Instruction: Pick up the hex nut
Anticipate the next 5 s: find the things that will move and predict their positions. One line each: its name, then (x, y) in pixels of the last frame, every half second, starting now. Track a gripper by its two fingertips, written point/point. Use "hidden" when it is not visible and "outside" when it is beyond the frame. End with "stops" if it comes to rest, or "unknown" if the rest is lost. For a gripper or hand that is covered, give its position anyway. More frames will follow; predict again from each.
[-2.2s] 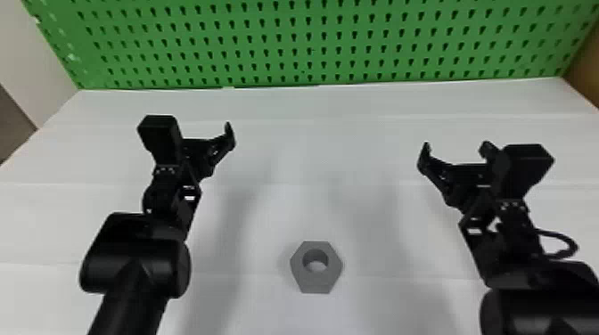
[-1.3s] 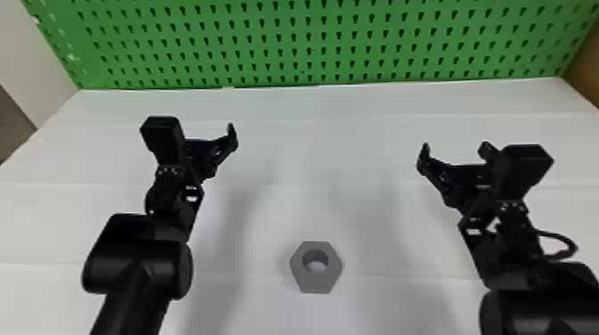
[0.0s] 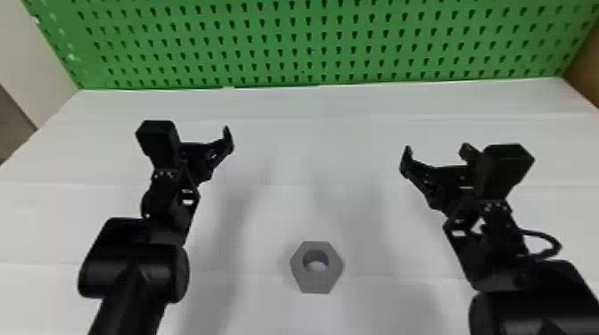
robot's left gripper: (182, 127)/(230, 128) (181, 125)/(229, 127) (180, 122)/(229, 123) (180, 122)/(228, 123) (180, 122)/(229, 124) (182, 120)/(230, 122) (184, 118)/(232, 120) (184, 114)/(232, 117) (187, 109)/(235, 113) (187, 107)/(235, 111) (188, 103)/(236, 108)
robot's right gripper: (407, 151)/(459, 149) (403, 152)/(455, 149) (399, 151)/(450, 148) (384, 154)/(429, 144) (379, 171)/(424, 161) (374, 186)/(419, 174) (353, 189)/(393, 176) (339, 204)/(377, 188) (328, 220)/(364, 201) (319, 236)/(352, 215) (320, 252)/(352, 229)

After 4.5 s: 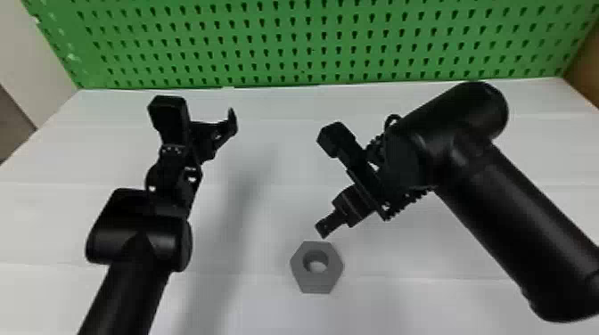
gray hex nut: (316, 267) (316, 267) (316, 267) (318, 266) (325, 264) (323, 257) (330, 227) (350, 195) (373, 164) (403, 148) (438, 142)
robot's left gripper: (187, 107)/(235, 111) (188, 103)/(236, 108) (188, 100)/(236, 105) (187, 98)/(235, 103) (186, 99)/(234, 104) (187, 102)/(235, 107) (186, 104)/(235, 109) (187, 105)/(235, 110) (187, 111)/(235, 115) (190, 115)/(237, 120) (191, 118)/(238, 122)
robot's right gripper: (319, 236)/(352, 215) (320, 252)/(352, 229) (317, 266)/(348, 241) (320, 269)/(344, 251) (329, 265)/(336, 260) (328, 258)/(335, 253) (333, 229)/(340, 225) (350, 197)/(358, 195) (379, 167)/(387, 166) (410, 150)/(418, 150) (446, 144)/(455, 145)

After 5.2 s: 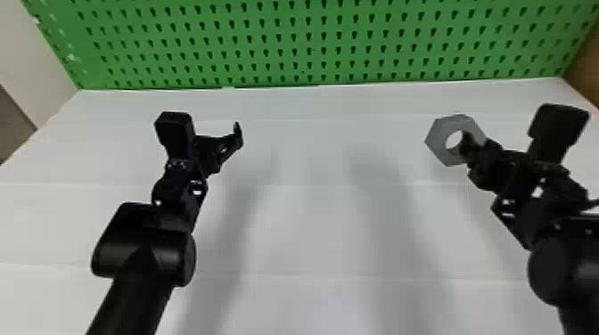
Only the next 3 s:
gray hex nut: (455, 140) (467, 139) (454, 138) (447, 134) (443, 137) (440, 138) (436, 138)
robot's left gripper: (193, 120)/(240, 124) (195, 126)/(241, 130) (196, 128)/(243, 131) (198, 130)/(245, 133) (199, 131)/(245, 135) (200, 131)/(246, 134) (203, 126)/(249, 130)
robot's right gripper: (465, 142)/(474, 143) (480, 142)/(490, 143) (464, 138)/(474, 139) (459, 135)/(470, 136) (454, 137)/(465, 138) (452, 139)/(462, 139) (447, 139)/(457, 139)

